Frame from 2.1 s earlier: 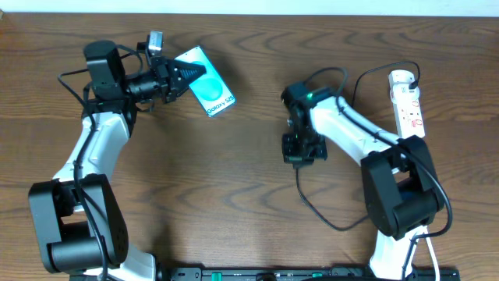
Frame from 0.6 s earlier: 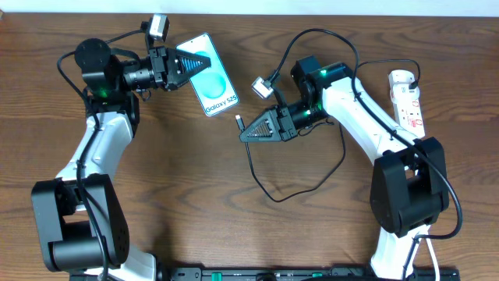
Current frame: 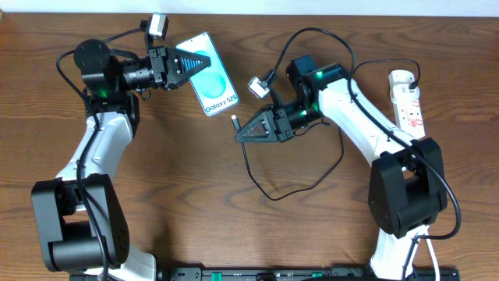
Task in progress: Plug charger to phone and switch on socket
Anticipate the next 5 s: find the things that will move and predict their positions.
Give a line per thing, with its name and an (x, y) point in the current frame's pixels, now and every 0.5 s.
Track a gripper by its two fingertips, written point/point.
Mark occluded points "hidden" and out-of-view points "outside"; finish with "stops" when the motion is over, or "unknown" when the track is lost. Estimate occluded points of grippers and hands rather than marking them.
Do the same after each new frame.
blue-screen Galaxy phone: (207, 74) (212, 73) (218, 75) (218, 77) (219, 79) stops
robot's left gripper: (210, 62)/(210, 62) (219, 61)/(219, 60) (222, 62)/(222, 62) (223, 65)/(223, 65) (223, 67)/(223, 67) stops

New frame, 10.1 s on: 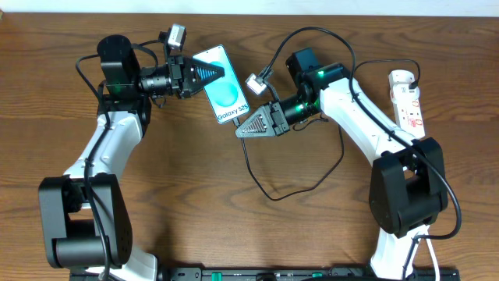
blue-screen Galaxy phone: (221, 84) (212, 80) (212, 79) (215, 79) (215, 79) (215, 80) (215, 80) (215, 80) (215, 80) (214, 80) (218, 82)
robot's left gripper: (224, 73)/(224, 72) (215, 69)/(215, 69) (215, 67)/(215, 67) (218, 67)/(218, 67) stops

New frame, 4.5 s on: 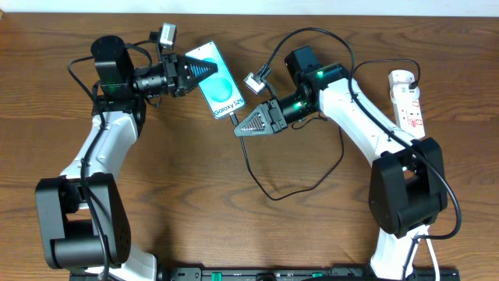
blue-screen Galaxy phone: (214, 80) (218, 82) (221, 85) (225, 88) (205, 101) (185, 114) (169, 128) (171, 141) (174, 144) (176, 146) (179, 148)
black charger cable: (326, 134) (326, 135) (327, 136) (327, 137) (324, 139) (321, 141) (318, 143) (317, 145) stops
robot's left gripper: (218, 69)/(218, 68) (219, 69)/(219, 68) (221, 70)/(221, 70) (229, 77)/(229, 77) (213, 70)/(213, 69) (178, 89)/(179, 88) (161, 120)/(162, 119) (164, 136)/(165, 135) (166, 141)/(168, 139) (165, 149)/(170, 142) (164, 156)/(172, 145)
robot's right gripper: (236, 132)/(236, 132) (234, 129)/(234, 129) (234, 128)/(234, 128) (232, 127)/(235, 128) (244, 116)/(247, 118) (266, 101)/(274, 107) (267, 105)/(280, 110) stops

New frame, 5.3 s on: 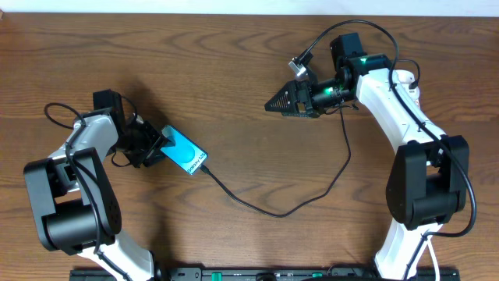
robot's left gripper: (164, 156)/(172, 145) (163, 158)/(177, 140) (151, 128)/(173, 108) (147, 131)/(170, 110) (147, 131)/(170, 111) stops
robot's right gripper: (266, 107)/(282, 112) (267, 108)/(283, 113) (306, 109)/(335, 120) (423, 66)/(453, 91) (417, 85)/(447, 103) (408, 91)/(438, 102) (399, 92)/(426, 102) (389, 93)/(415, 102) (392, 92)/(418, 104) (424, 79)/(460, 94) (419, 56)/(464, 69)

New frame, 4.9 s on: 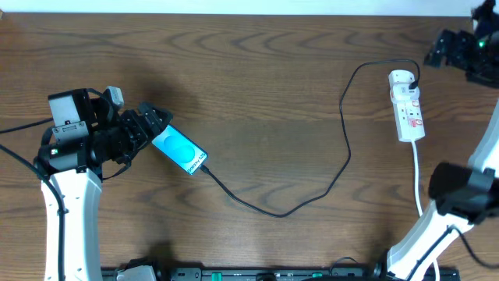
robot's left gripper: (147, 135)/(171, 114) (147, 135)/(171, 114) (147, 135)/(171, 114) (147, 135)/(171, 114) (147, 135)/(171, 114) (141, 138)/(170, 121) (117, 143)/(154, 138) (120, 157)/(158, 153) (121, 162)/(161, 159) stops
robot's right gripper: (425, 61)/(468, 76) (394, 72)/(443, 78) (401, 111)/(453, 122) stops

